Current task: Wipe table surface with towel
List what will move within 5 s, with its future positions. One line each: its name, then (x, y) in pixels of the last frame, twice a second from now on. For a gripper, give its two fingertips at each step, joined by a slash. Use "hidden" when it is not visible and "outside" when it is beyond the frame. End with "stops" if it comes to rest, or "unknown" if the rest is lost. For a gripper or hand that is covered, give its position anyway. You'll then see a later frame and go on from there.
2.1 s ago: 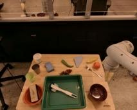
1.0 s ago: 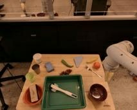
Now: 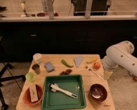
robot's right gripper: (105, 79)/(101, 63) (100, 73)/(93, 58) (92, 67)/(85, 54) (90, 66)/(83, 52) (90, 66)/(84, 52) (85, 65)/(79, 52) (81, 64)/(75, 53) (79, 65)/(73, 54) (77, 64)/(72, 55) (78, 65)/(74, 55) (79, 65)/(75, 55)

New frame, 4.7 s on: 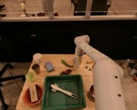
blue-grey towel: (78, 61) (78, 61) (78, 61) (78, 61) (78, 61) (78, 61) (78, 61) (80, 61) (78, 61) (76, 62) (75, 62)
robot's right gripper: (79, 65)/(75, 55) (78, 65)/(75, 56) (78, 65)/(74, 56) (78, 66)/(74, 57) (78, 67)/(75, 58) (78, 67)/(75, 59) (77, 64)/(76, 62) (77, 62)/(77, 61) (77, 60)/(77, 59) (75, 60)/(75, 59) (74, 61)/(74, 60)

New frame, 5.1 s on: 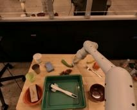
blue-grey towel: (75, 62) (75, 62) (76, 62) (77, 62) (78, 61) (75, 61) (74, 61) (77, 63) (78, 64) (77, 63) (77, 61)
robot's right gripper: (74, 61)/(73, 60) (74, 61)/(73, 61) (74, 61)/(74, 61) (75, 61)/(75, 60) (77, 60)/(77, 59) (75, 60)/(75, 59) (73, 60)/(73, 60) (74, 62)/(73, 61) (78, 63)/(78, 63) (79, 59)/(79, 59) (77, 59)/(77, 59)

